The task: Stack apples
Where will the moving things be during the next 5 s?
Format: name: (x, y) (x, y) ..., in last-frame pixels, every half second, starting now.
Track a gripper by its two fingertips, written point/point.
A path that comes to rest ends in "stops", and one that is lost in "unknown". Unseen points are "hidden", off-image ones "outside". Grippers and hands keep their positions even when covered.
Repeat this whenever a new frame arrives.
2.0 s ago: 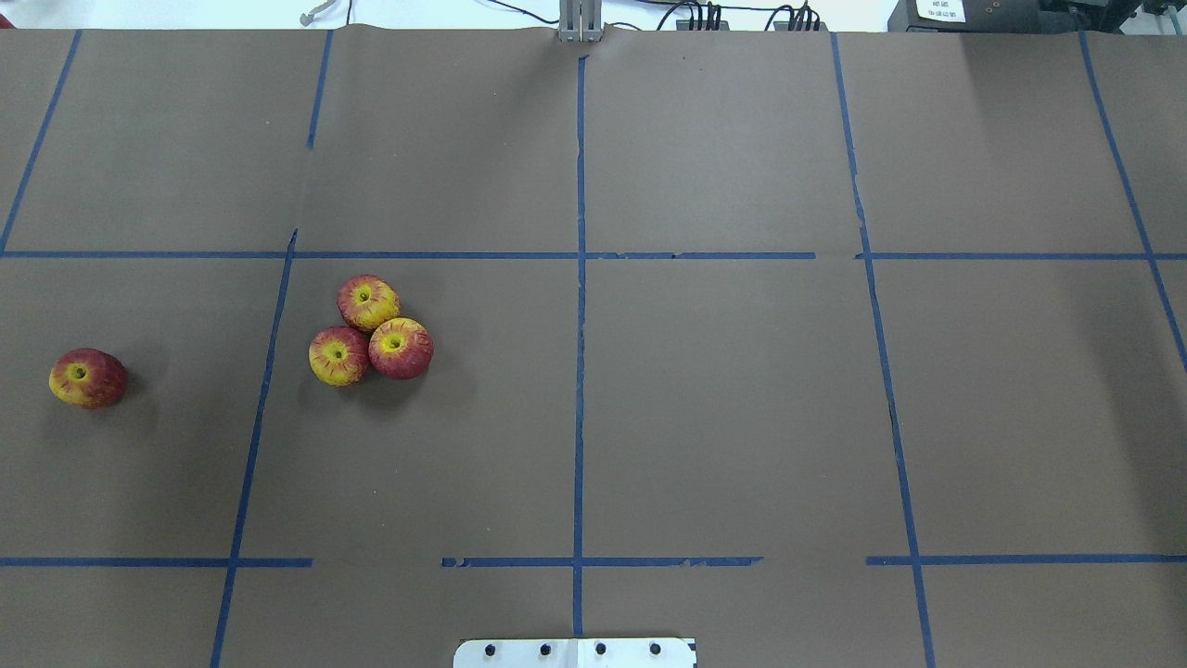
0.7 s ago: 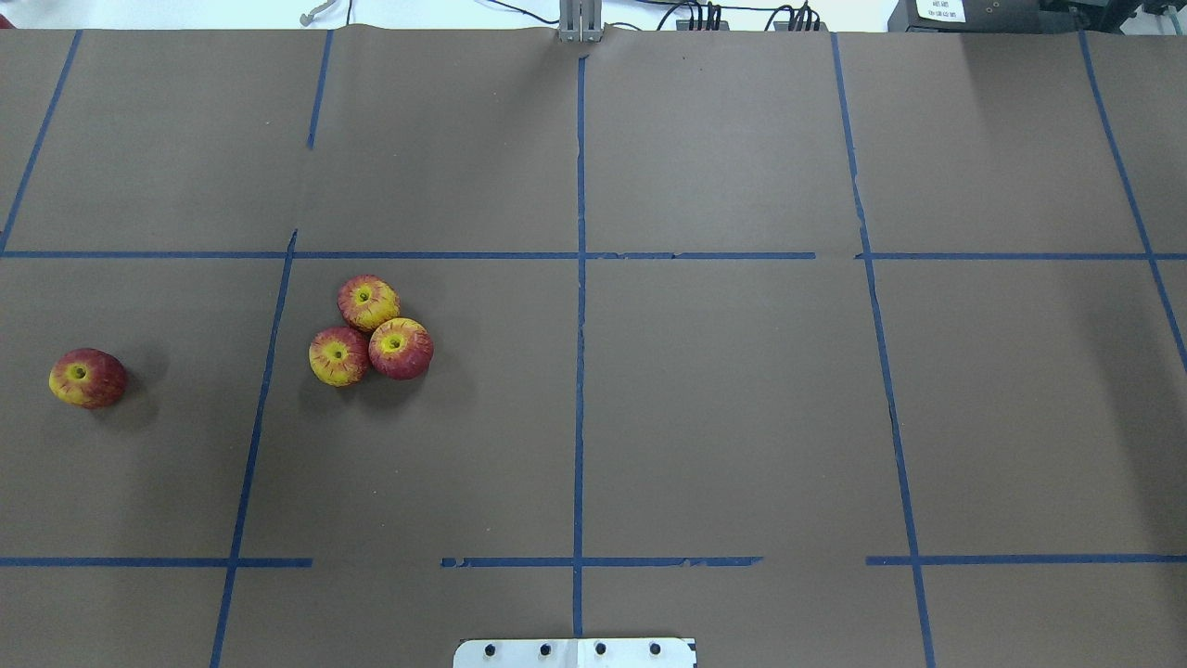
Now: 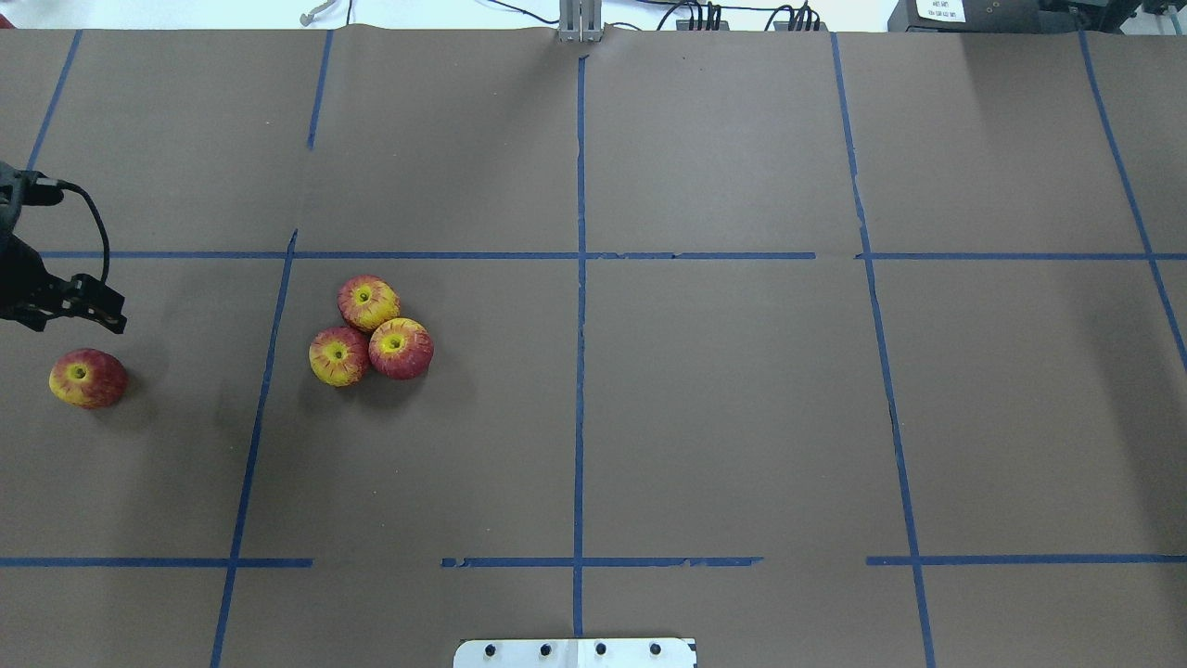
red and yellow apple: (87, 379) (87, 379) (87, 379) (87, 379) (88, 378) (90, 377) (94, 375) (129, 350) (163, 325) (229, 284) (298, 290)
robot's left gripper: (42, 321)/(115, 325) (68, 368)/(141, 370) (38, 384)/(112, 386) (34, 387)/(108, 391) (38, 389)/(111, 393) (44, 387)/(116, 392) (62, 377)/(129, 382) (82, 372)/(134, 376) (134, 330)/(185, 334) (214, 278)/(267, 278) (296, 302)/(350, 297)

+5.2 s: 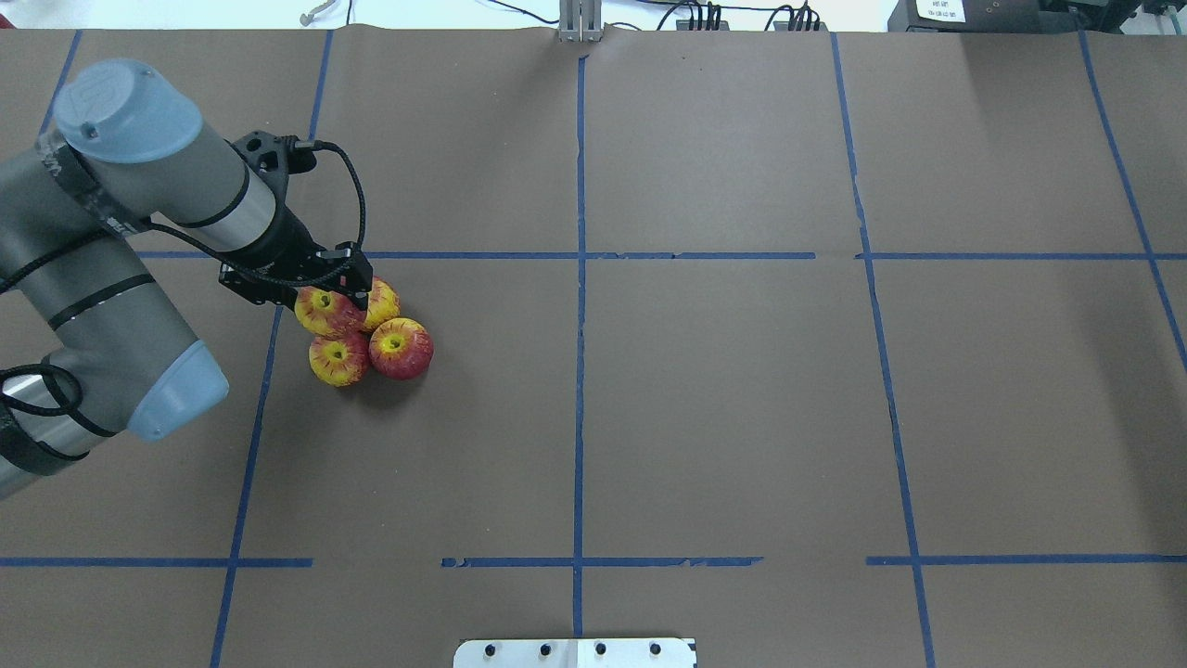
red and yellow apple: (330, 306) (341, 323) (350, 333) (353, 331) stops
robot's left gripper: (319, 323)/(372, 318) (326, 336)/(379, 331) (327, 336)/(380, 331) (333, 333)/(385, 328) (333, 327)/(385, 323) (325, 325)/(387, 320) (265, 270)/(341, 259) (97, 201)/(178, 202) outside outside outside

